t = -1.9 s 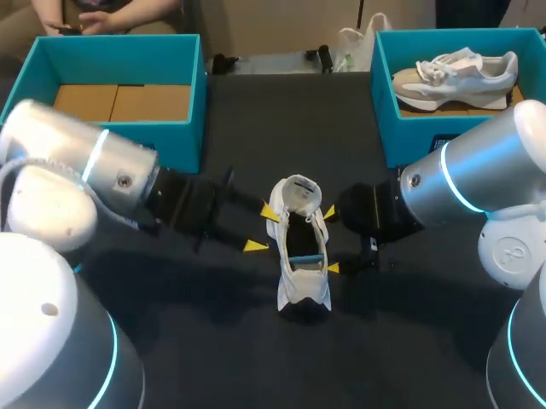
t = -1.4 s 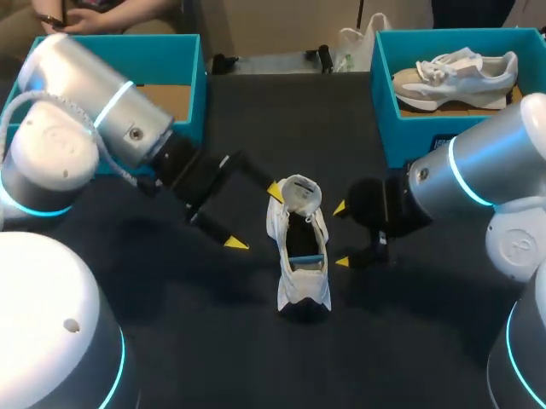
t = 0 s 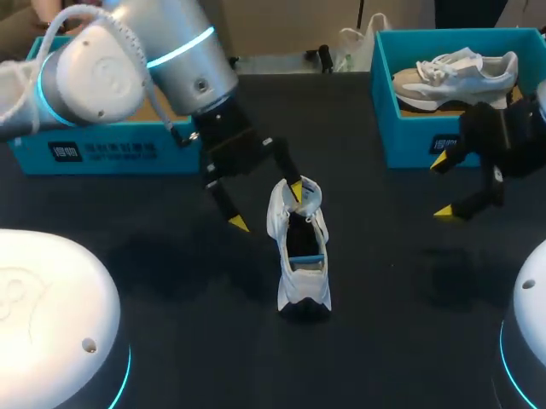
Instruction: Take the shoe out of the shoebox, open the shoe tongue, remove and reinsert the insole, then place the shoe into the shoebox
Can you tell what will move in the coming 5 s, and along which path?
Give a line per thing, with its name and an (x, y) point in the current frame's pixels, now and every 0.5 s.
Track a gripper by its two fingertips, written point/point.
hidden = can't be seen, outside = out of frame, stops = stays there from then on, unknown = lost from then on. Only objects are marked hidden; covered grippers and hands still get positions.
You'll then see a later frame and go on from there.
robot's left gripper: (295, 202)/(249, 228) (287, 206)/(268, 212) (290, 228)/(289, 228) (301, 245)/(300, 245) (300, 261)/(299, 261) (303, 260)/(302, 261) (304, 278)/(303, 278) (305, 278)/(305, 278) (307, 292)/(306, 292) (305, 283)/(304, 283) (306, 269)/(305, 269)

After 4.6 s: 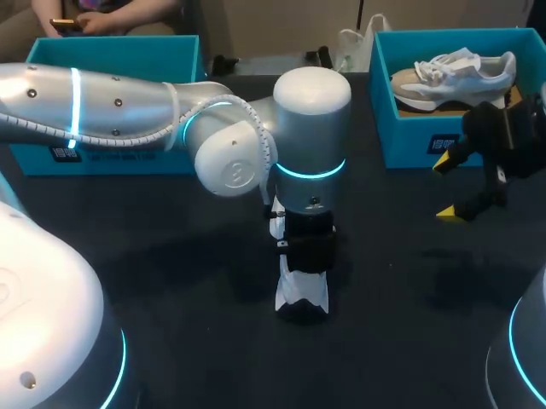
robot's left gripper: (305, 279)/(304, 279) (308, 264)/(307, 264) (306, 259)/(306, 259) (312, 256)/(311, 256) (310, 237)/(309, 237) (316, 240)/(291, 241) (325, 235)/(279, 236) (327, 211)/(281, 208) (326, 191)/(282, 186) (311, 190)/(298, 189) (307, 209)/(293, 207)

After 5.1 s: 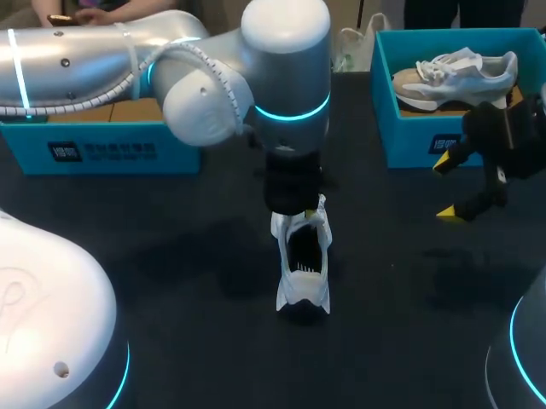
robot's left gripper: (306, 214)/(291, 212) (311, 202)/(295, 200) (318, 208)/(301, 204) (307, 219)/(291, 214) (311, 229)/(295, 227) (307, 236)/(289, 236) (309, 229)/(289, 236) (298, 235)/(277, 257) (281, 251)/(270, 295) (288, 265)/(294, 311) (298, 266)/(298, 311)

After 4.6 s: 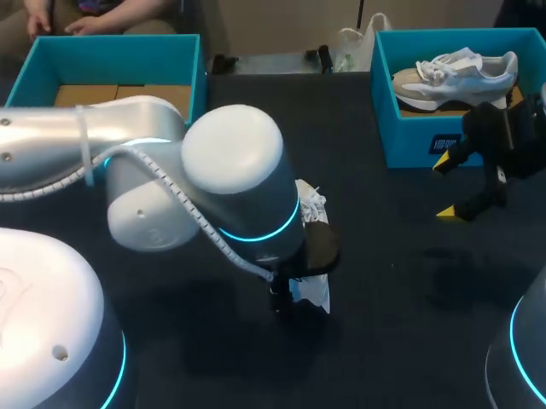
white sneaker with black logo: (302, 249) (302, 249) (302, 248) (302, 246) (303, 230) (300, 203) (296, 170) (289, 154) (260, 138) (199, 105) (130, 79)
robot's left gripper: (291, 265)/(295, 311) (298, 270)/(298, 312) (301, 287)/(302, 314) (303, 307)/(303, 314) (290, 300)/(287, 307) (277, 266)/(274, 272) (268, 219)/(263, 224) (262, 214)/(258, 220) (229, 193)/(224, 199) (158, 154)/(152, 159) (88, 125)/(82, 129)

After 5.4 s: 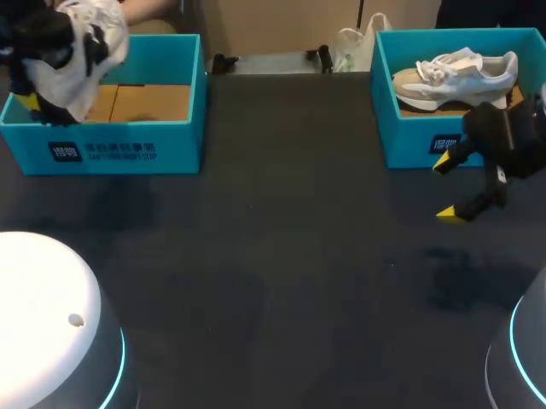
white sneaker with black logo: (75, 59) (27, 38) (22, 26) (26, 23) (29, 23) (47, 32) (63, 36) (69, 34) (72, 34) (75, 45) (85, 68)
robot's left gripper: (41, 104)/(36, 108) (2, 83)/outside outside (11, 66)/(7, 70) (11, 64)/(7, 68) outside outside outside outside outside (17, 69)/(9, 67)

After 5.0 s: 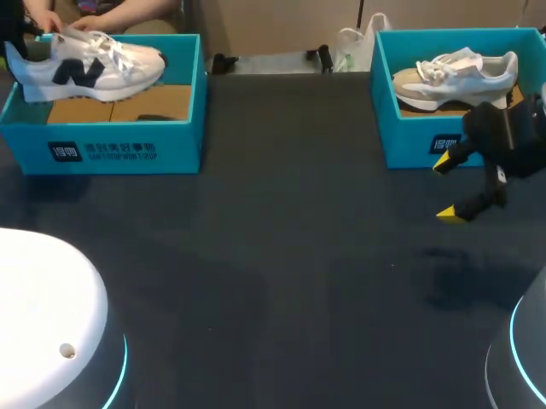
white sneaker with black logo: (85, 68) (101, 91) (107, 101) (108, 112) (110, 123) stops
robot's left gripper: (17, 69)/(9, 67) (35, 89)/(28, 88) (42, 102)/(35, 101) (42, 116)/(36, 115) (45, 127)/(38, 126) (47, 133)/(39, 132) (55, 126)/(36, 123) (48, 106)/(28, 103) (35, 83)/(15, 82) (30, 66)/outside (31, 60)/outside
robot's right gripper: (442, 218)/(438, 175) (442, 218)/(438, 175) (442, 218)/(438, 175) (442, 218)/(438, 175) (442, 218)/(438, 175) (442, 218)/(438, 175) (442, 218)/(438, 175) (442, 218)/(438, 175) (442, 218)/(438, 175) (443, 205)/(446, 165) (446, 157)/(467, 129)

